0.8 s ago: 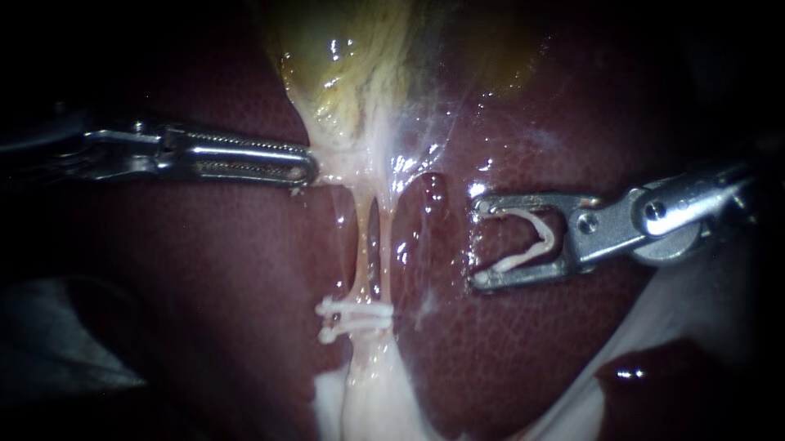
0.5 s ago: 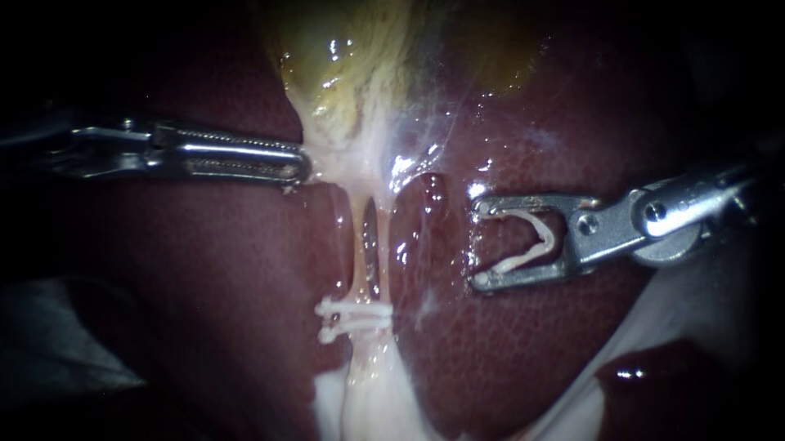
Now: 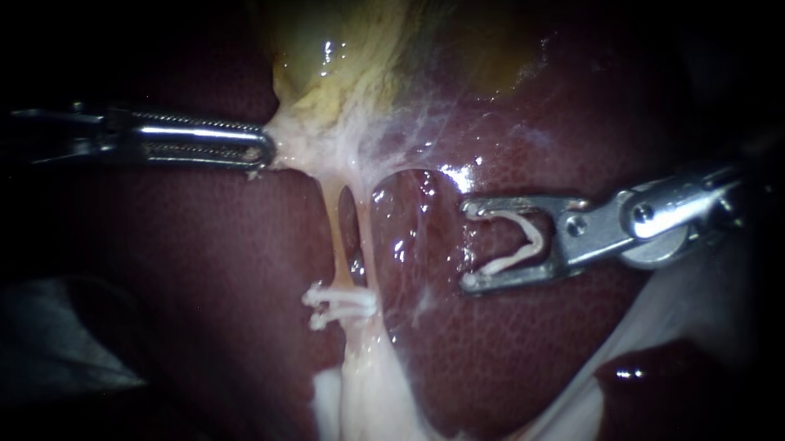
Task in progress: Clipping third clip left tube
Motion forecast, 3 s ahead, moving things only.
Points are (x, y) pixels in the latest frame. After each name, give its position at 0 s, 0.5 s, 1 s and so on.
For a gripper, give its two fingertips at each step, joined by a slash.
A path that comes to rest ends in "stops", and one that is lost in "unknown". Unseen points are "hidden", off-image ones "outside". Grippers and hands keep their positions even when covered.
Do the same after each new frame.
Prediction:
white surgical clip: (507, 244) (428, 261) (402, 260) (377, 260) (361, 260) (346, 260) (337, 260)
right gripper: (465, 207)/(462, 285) (392, 229)/(381, 301) (370, 232)/(359, 298) (347, 235)/(337, 294) (326, 238)/(321, 289) (305, 241)/(304, 284) (292, 243)/(294, 281)

